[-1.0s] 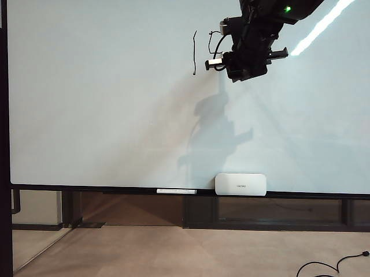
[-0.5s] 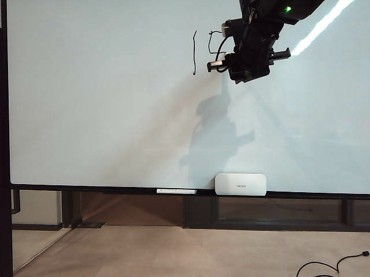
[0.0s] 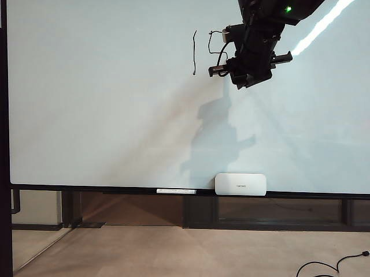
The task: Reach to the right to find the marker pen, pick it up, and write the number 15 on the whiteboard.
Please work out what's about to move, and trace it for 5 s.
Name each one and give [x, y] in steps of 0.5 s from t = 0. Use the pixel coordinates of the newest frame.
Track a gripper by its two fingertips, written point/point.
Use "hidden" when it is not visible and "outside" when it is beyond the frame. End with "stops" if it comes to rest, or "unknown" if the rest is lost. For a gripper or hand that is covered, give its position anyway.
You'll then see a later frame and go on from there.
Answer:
white marker pen: [239, 73] [242, 79] [242, 85] [231, 89] [229, 87] [227, 58] hidden hidden hidden hidden hidden
robot's right gripper: [242, 86]/[247, 85] [245, 94]/[250, 94] [245, 97]/[250, 97] [232, 98]/[237, 98] [229, 97]/[233, 97] [222, 74]/[227, 74] [246, 5]/[251, 5] outside outside stops

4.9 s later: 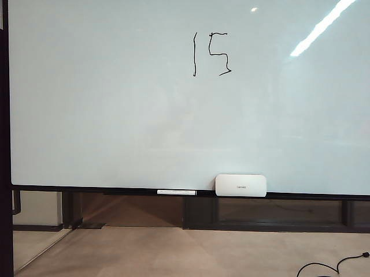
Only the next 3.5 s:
white marker pen: hidden hidden hidden hidden hidden [364, 45] [363, 81] [363, 81]

